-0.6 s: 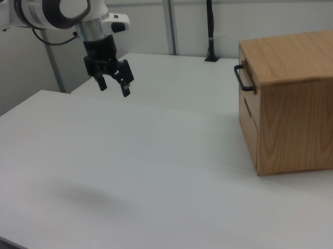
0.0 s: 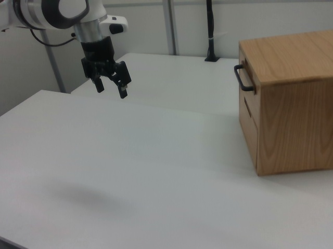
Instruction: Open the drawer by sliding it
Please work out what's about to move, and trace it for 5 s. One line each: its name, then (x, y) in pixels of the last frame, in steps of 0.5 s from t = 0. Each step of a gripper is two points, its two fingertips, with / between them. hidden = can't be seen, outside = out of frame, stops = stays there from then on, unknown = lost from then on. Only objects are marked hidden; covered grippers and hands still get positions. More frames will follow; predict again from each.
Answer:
wooden drawer with black handle: (288, 85) (288, 85) (288, 85) (288, 85) (288, 85) (288, 85) (288, 85) (288, 85) (287, 85) (282, 86) (255, 88)
gripper: (124, 97)/(103, 92) (124, 97)/(102, 92) (124, 98)/(101, 97) (151, 88)/(126, 93) (190, 79)/(168, 90) (221, 63)/(201, 79) (244, 67)/(226, 83) (254, 79)/(244, 89) (246, 80)/(240, 87) (242, 81)/(238, 85) (211, 85)/(207, 89)

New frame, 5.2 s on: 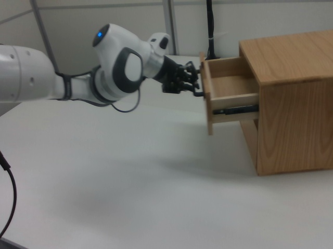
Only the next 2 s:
wooden drawer with black handle: (245, 89) (223, 91) (213, 92) stops
gripper: (199, 87)/(195, 90) (173, 90)/(169, 93) (158, 88)/(151, 91) (126, 86)/(106, 86) (91, 105)/(70, 99)

